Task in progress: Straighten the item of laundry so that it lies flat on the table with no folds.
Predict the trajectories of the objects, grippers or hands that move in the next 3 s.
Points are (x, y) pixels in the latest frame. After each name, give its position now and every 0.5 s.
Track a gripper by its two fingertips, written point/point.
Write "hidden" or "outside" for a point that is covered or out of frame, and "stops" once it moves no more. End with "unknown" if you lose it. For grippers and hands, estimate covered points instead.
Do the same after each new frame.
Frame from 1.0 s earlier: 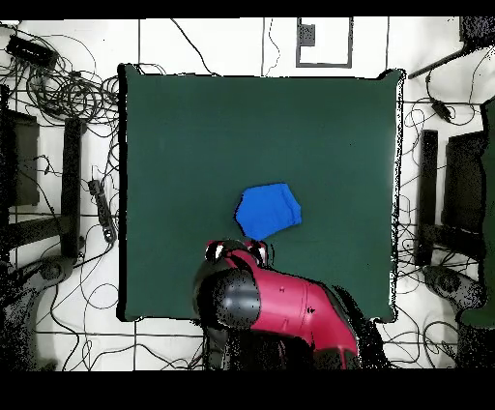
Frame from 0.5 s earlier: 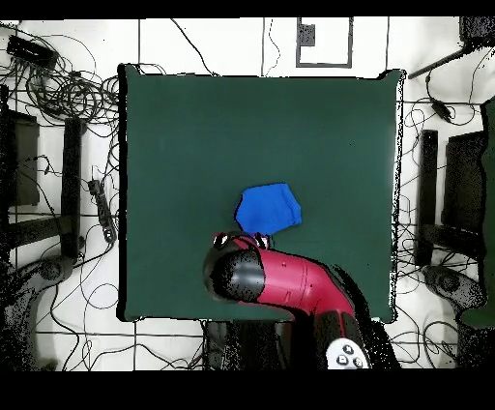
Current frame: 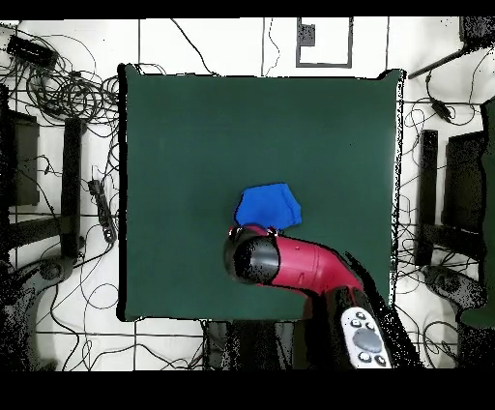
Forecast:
gripper: (252, 232)/(268, 232) (266, 223)/(282, 223) (268, 211)/(283, 211) (264, 195)/(279, 195) (265, 187)/(280, 187) (270, 188)/(284, 188) (275, 192)/(290, 192)

